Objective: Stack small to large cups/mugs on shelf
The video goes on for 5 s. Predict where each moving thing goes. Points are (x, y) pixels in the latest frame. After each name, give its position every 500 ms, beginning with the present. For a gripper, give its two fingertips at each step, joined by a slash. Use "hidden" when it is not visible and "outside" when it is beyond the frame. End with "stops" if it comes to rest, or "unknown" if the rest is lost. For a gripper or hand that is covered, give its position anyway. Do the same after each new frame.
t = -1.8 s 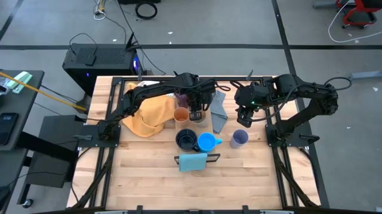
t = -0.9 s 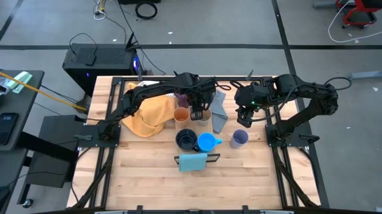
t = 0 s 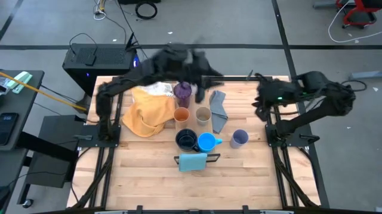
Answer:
lavender plastic cup: (239, 139) (239, 139) (239, 139) (239, 139) (239, 139) (239, 139) (239, 139) (239, 139) (239, 127) (238, 116) (235, 105)
robot's left gripper: (225, 77)/(225, 84) (214, 55)/(214, 61) (197, 33)/(198, 39) (203, 43)/(205, 48) (190, 33)/(191, 38) (181, 35)/(182, 40) (179, 35)/(180, 40) (178, 34)/(179, 40) (170, 30)/(171, 36) stops
robot's right gripper: (251, 106)/(254, 101) (252, 118)/(255, 114) (249, 121)/(252, 117) (252, 125)/(255, 122) (249, 132)/(252, 128) (244, 131)/(248, 127) (241, 132)/(244, 128) (240, 134)/(243, 130) (245, 137)/(247, 133) (241, 130)/(241, 130) (242, 98)/(242, 98)

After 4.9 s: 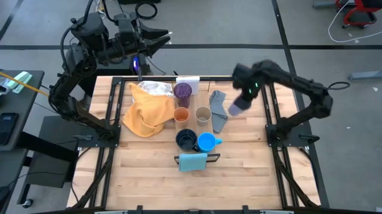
lavender plastic cup: (238, 106) (222, 98) (211, 93) (207, 94) (204, 94) (203, 95) (203, 96) (202, 97) stops
robot's left gripper: (169, 32)/(170, 38) (167, 32)/(168, 38) (165, 32)/(167, 38) (157, 32)/(159, 39) (150, 31)/(152, 38) (145, 32)/(147, 39) stops
robot's right gripper: (244, 103)/(244, 103) (223, 86)/(223, 86) (217, 91)/(217, 91) (213, 92)/(213, 92) (210, 93)/(210, 93) (209, 95)/(209, 95) (209, 94)/(209, 94) (209, 97)/(209, 97) (208, 96)/(208, 96) (206, 96)/(207, 96) (204, 97)/(206, 96)

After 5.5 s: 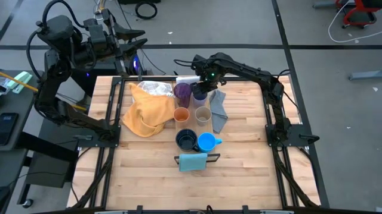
robot's left gripper: (146, 32)/(148, 39) (146, 33)/(148, 40) (148, 37)/(149, 44) (161, 59)/(159, 66) (213, 98)/(212, 103) (160, 74)/(159, 78) (96, 68)/(95, 72) (60, 69)/(60, 72) (53, 80)/(52, 84) (120, 103)/(119, 105) (144, 112)/(144, 113)
robot's right gripper: (202, 95)/(206, 94) (205, 92)/(208, 91) (210, 76)/(214, 74) (246, 63)/(248, 61) (270, 62)/(272, 59) (273, 67)/(275, 64) (267, 66)/(269, 64) (257, 66)/(260, 64) (257, 64)/(259, 63) (257, 61)/(260, 59) (257, 61)/(260, 60)

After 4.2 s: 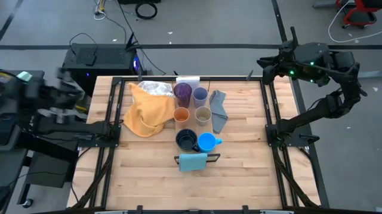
robot's left gripper: (83, 90)/(83, 93) (135, 109)/(135, 110) (144, 113)/(144, 114) (141, 115)/(141, 116) (143, 126)/(143, 126) (147, 123)/(147, 123) stops
robot's right gripper: (257, 62)/(260, 60) (257, 61)/(260, 59) (257, 61)/(260, 60) (255, 62)/(258, 60) (254, 61)/(256, 60) (254, 61)/(256, 59) (254, 61)/(256, 59) (239, 70)/(241, 68) (291, 66)/(292, 65) (299, 86)/(299, 84) (298, 97)/(298, 96)

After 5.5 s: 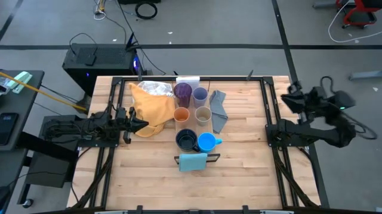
robot's right gripper: (283, 97)/(282, 95) (249, 105)/(248, 104) (243, 105)/(243, 104) (245, 111)/(245, 110) (254, 107)/(254, 107) (255, 109)/(255, 109) (244, 119)/(244, 118) (243, 119)/(243, 119) (239, 126)/(239, 125) stops

